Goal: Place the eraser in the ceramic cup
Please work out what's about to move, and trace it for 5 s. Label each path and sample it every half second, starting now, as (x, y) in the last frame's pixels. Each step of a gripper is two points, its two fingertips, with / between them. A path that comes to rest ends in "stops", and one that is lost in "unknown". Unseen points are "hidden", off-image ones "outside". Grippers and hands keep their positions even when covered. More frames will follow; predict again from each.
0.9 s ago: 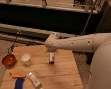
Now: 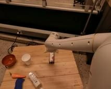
whiteboard eraser: (52, 58) (52, 58) (52, 58) (52, 58) (52, 58) (52, 58) (52, 57) (50, 55) (44, 53) (37, 49) (31, 51)
robot's right gripper: (56, 52)/(44, 53) (56, 52)/(44, 53) (56, 52)/(44, 53) (56, 53)/(45, 54) (55, 53)/(44, 55) (55, 53)/(45, 55) (55, 54)/(46, 55) (51, 51)/(48, 51) (42, 49)/(41, 49) (34, 43)/(33, 44) (26, 44)/(26, 45)

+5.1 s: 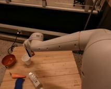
whiteboard eraser: (30, 51) (27, 53) (26, 54) (24, 56) (24, 56) (26, 55) (27, 55) (25, 56) (24, 56) (25, 55) (25, 58)
robot's right gripper: (25, 45)/(25, 45) (22, 47)/(21, 48) (21, 48)/(20, 49) (19, 49)/(18, 50) (17, 51)/(17, 52) (21, 49)/(20, 49) (23, 50)/(22, 50) (21, 51)/(20, 52) (19, 52)/(19, 52) (23, 47)/(17, 52) (26, 48)/(16, 56)

